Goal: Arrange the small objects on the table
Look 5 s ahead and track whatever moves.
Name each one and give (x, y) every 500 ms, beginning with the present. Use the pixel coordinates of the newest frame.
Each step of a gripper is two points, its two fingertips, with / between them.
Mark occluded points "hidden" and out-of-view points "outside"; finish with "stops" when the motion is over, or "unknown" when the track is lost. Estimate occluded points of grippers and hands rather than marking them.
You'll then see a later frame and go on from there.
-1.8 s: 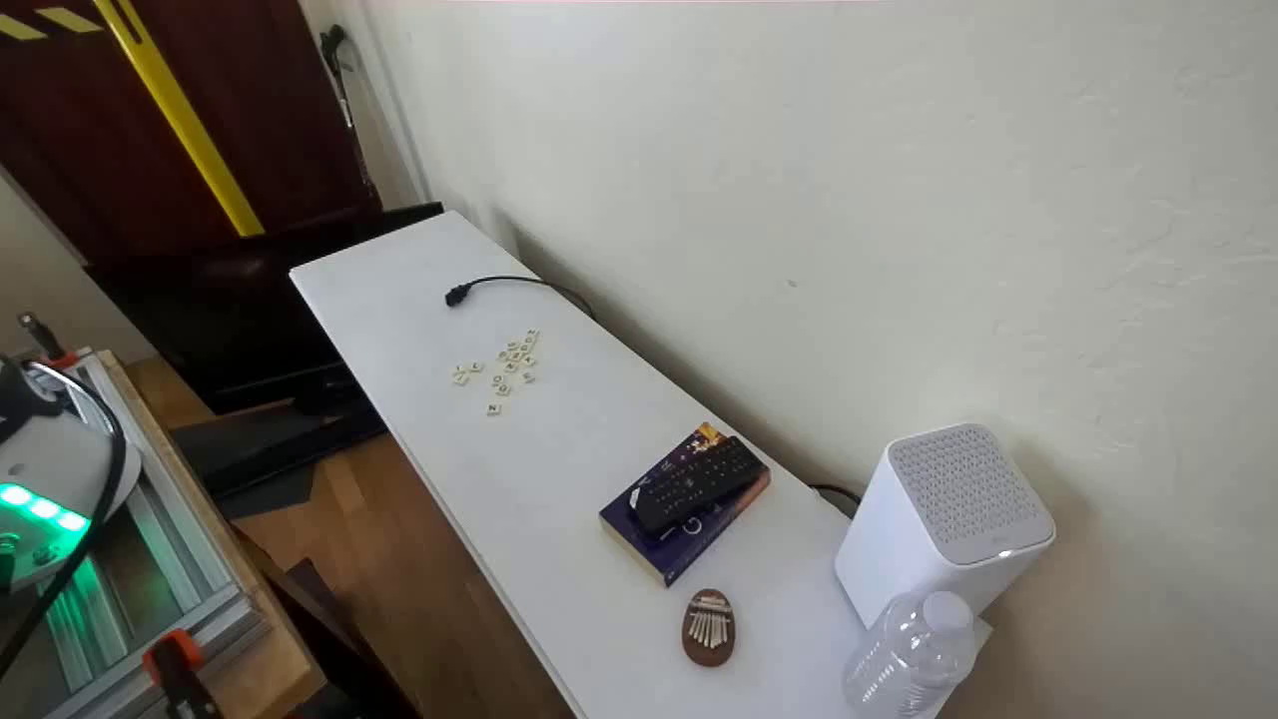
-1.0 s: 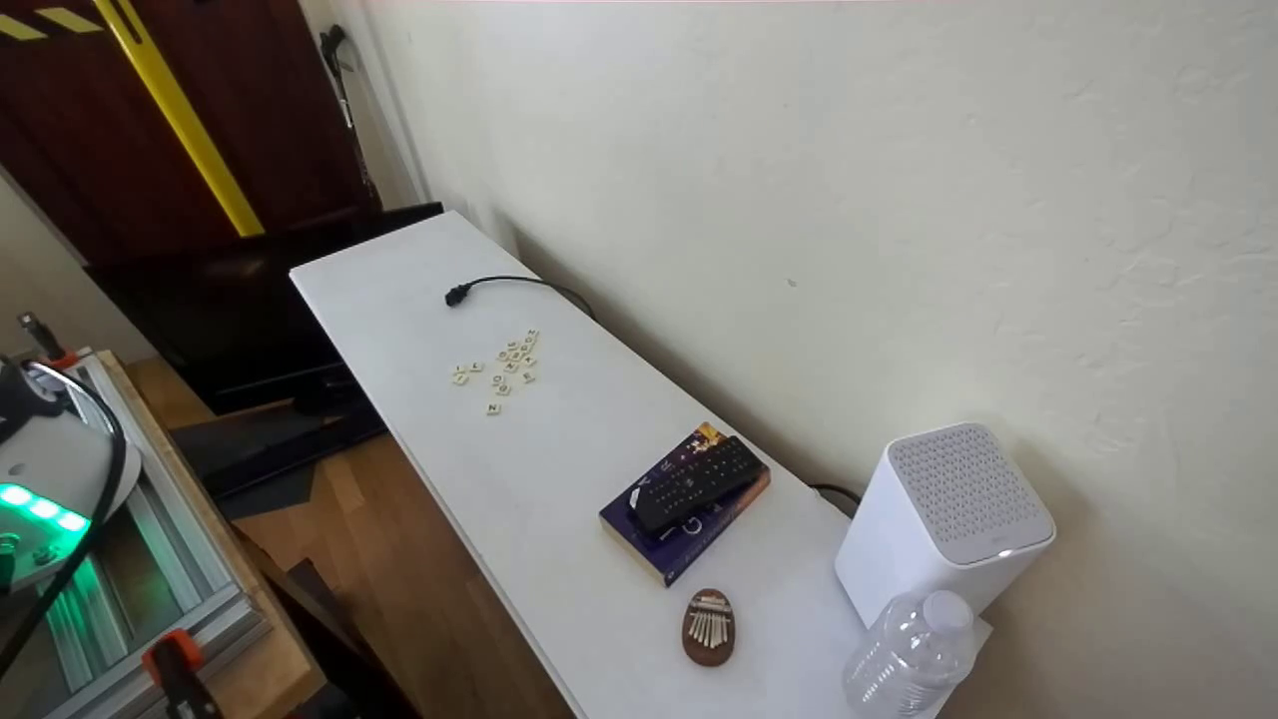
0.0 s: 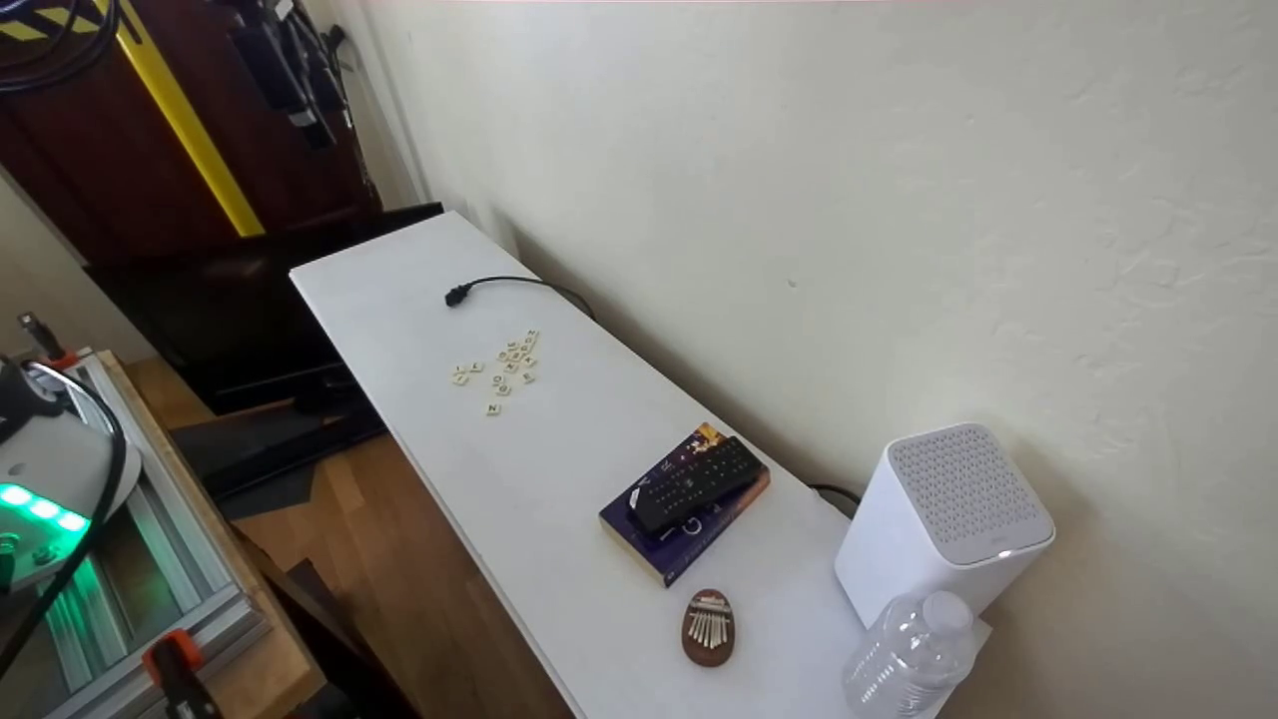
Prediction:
gripper: (326, 142)/(339, 109) (327, 144)/(340, 111) (384, 215)/(379, 186) (436, 272)/(421, 240) (442, 286)/(427, 253) (437, 307)/(426, 271) (432, 323)/(421, 284) (443, 328)/(427, 290) (467, 342)/(446, 306) (498, 364)/(472, 332) (507, 380)/(483, 356)

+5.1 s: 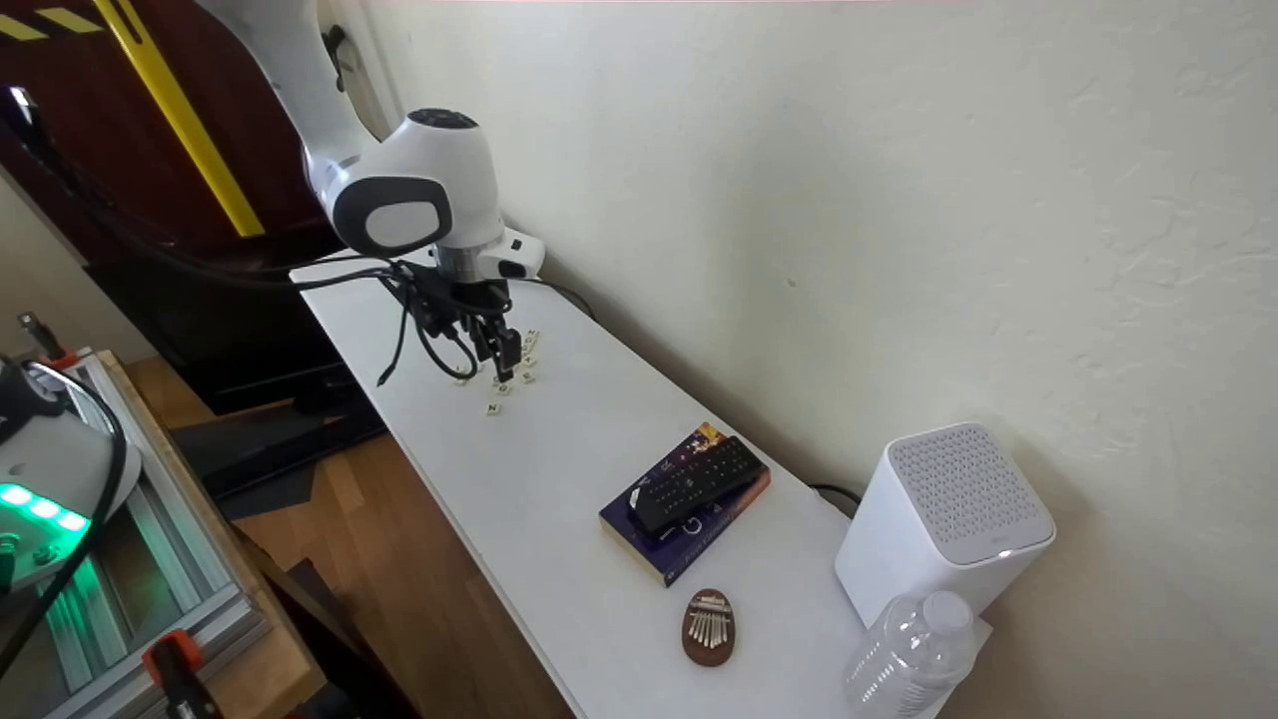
gripper: (506, 379)/(486, 360) (501, 382)/(497, 379) (503, 390)/(503, 390) (507, 388)/(507, 388) (504, 389)/(503, 389) (503, 389)/(502, 389) (500, 392)/(500, 391) (501, 384)/(501, 383) (496, 376)/(496, 376) stops

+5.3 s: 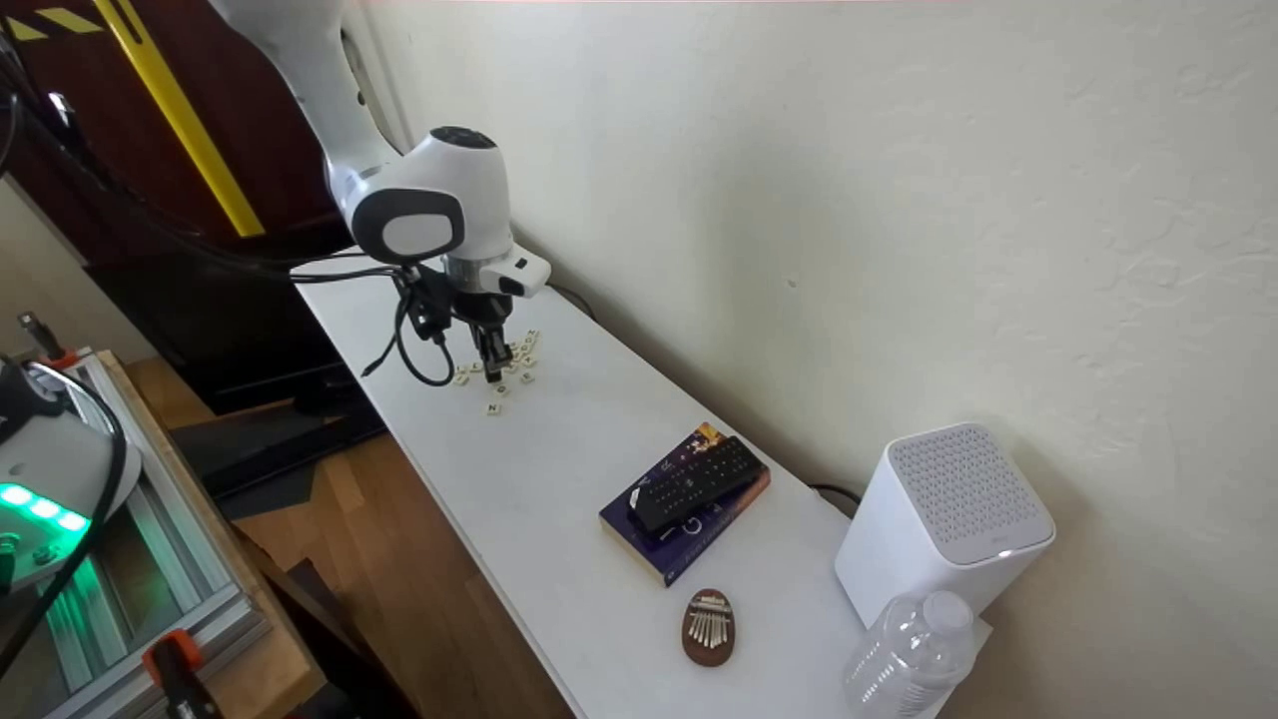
gripper: (494, 380)/(494, 380) (503, 376)/(503, 376) (514, 381)/(514, 381) (522, 385)/(521, 385) (520, 389)/(520, 389) (518, 391)/(518, 390) (511, 395)/(512, 395) stops

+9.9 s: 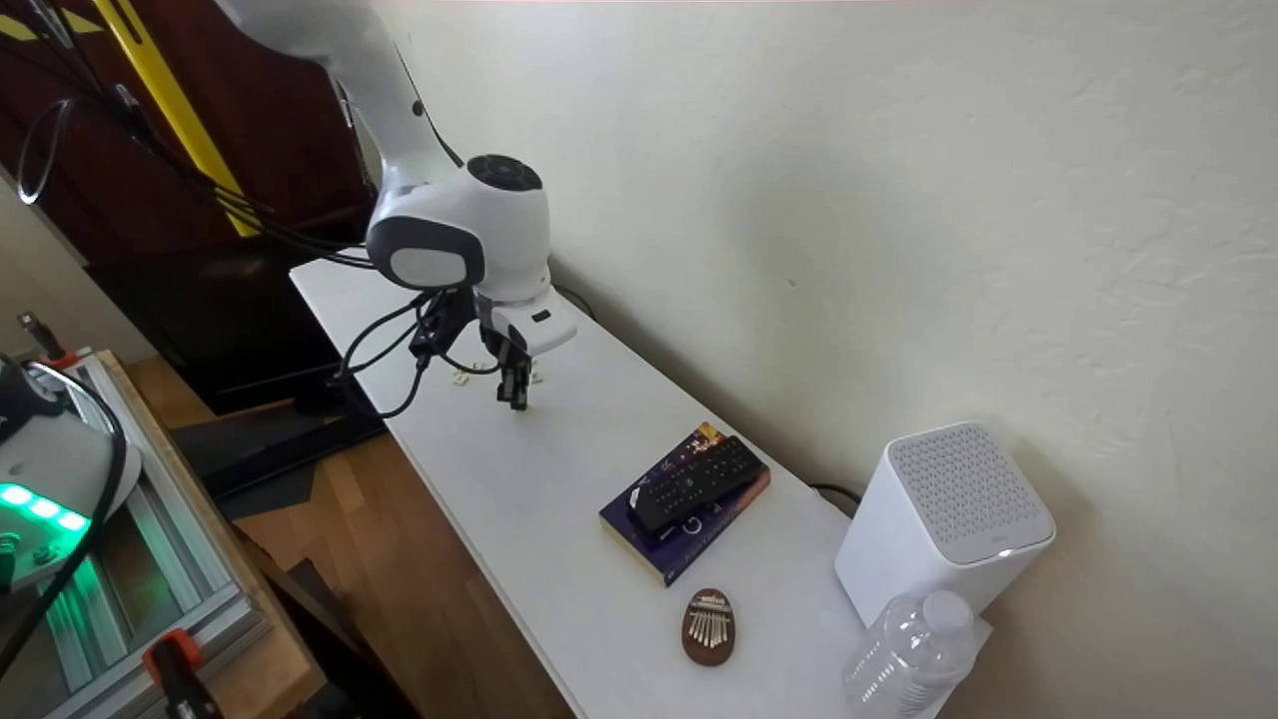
gripper: (518, 409)/(519, 408) (517, 405)/(517, 405) (515, 402)/(516, 402) (515, 400)/(515, 399) (515, 398)/(516, 398) (515, 398)/(516, 397) (521, 381)/(521, 380) (524, 361)/(524, 361) (528, 365)/(528, 365) (532, 369)/(532, 369) (535, 376)/(535, 375)

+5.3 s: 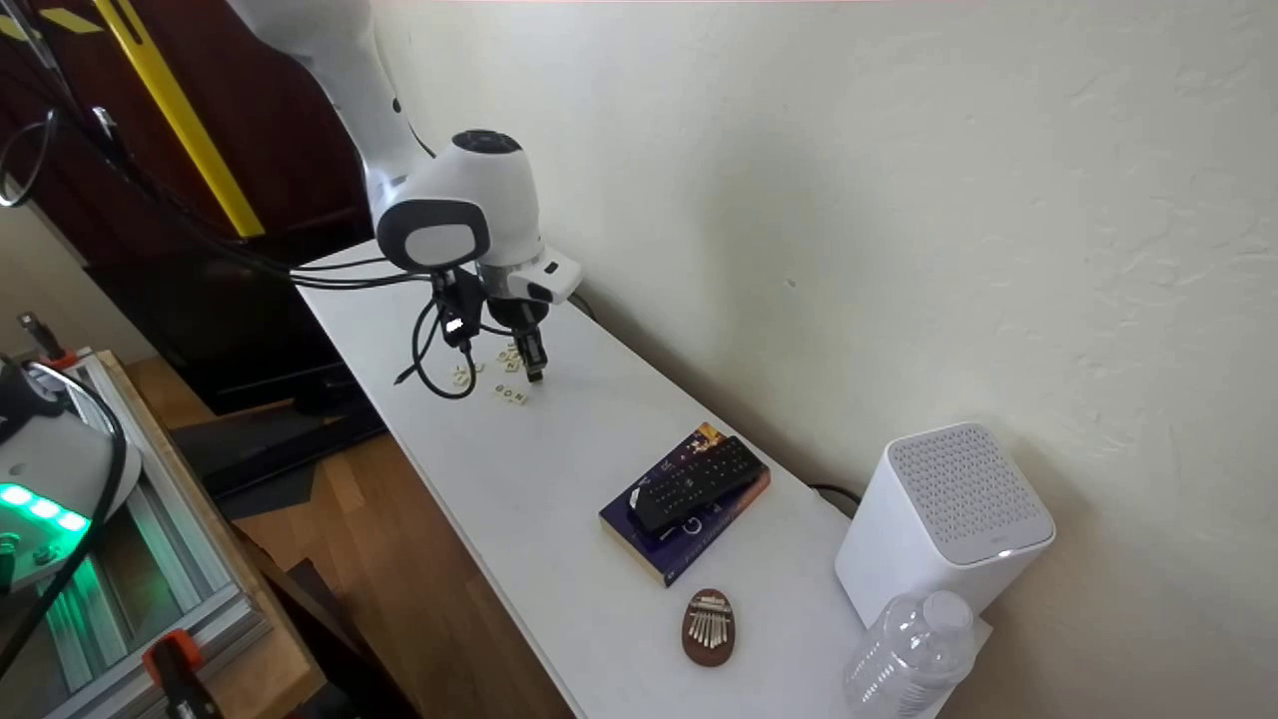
cream letter tile: (537, 377) (539, 382) (541, 389) (537, 394) (534, 398) (530, 402) stops
gripper: (535, 380)/(535, 379) (539, 386)/(539, 385) (542, 393)/(542, 393) (535, 399)/(535, 399) (529, 402)/(529, 402) (529, 404)/(529, 403) (528, 406)/(528, 406) stops

